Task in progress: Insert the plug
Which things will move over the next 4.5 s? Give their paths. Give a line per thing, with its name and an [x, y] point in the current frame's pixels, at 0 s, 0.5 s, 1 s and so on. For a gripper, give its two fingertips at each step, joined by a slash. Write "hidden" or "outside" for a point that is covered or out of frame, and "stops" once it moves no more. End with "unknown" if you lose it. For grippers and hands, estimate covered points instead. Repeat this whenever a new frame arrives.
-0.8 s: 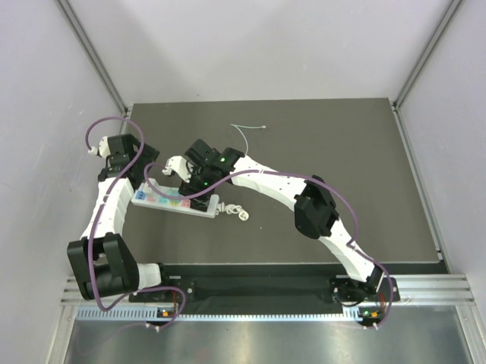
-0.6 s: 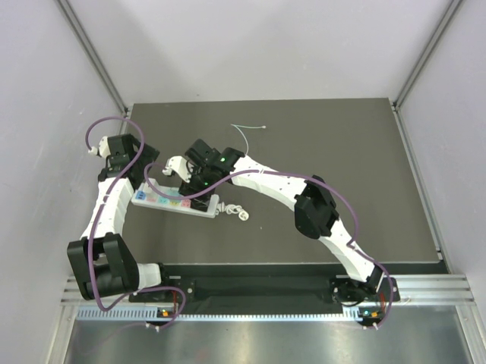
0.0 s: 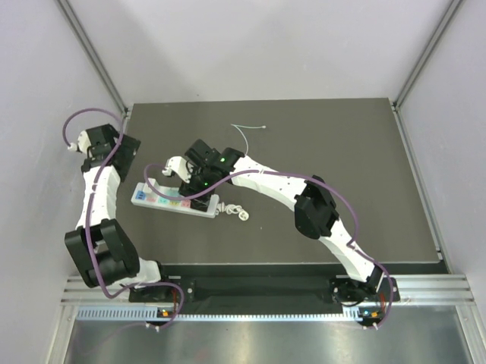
robot's left gripper: [128, 170]/[138, 146] [123, 170]/[132, 146] [122, 173]/[130, 149] [122, 174]/[131, 150] [122, 176]/[130, 152] [127, 174]/[135, 150] [133, 174]/[140, 151] [134, 173]/[143, 151] [140, 161]/[152, 141] [179, 154]/[198, 148]
robot's right gripper: [196, 205]/[200, 191] [194, 203]/[197, 188] [195, 204]/[197, 189] [194, 205]/[197, 191] [194, 206]/[197, 192] [194, 207]/[196, 192] [190, 208]/[193, 194] [189, 208]/[193, 194] [198, 208]/[204, 186] [240, 199]/[258, 178]

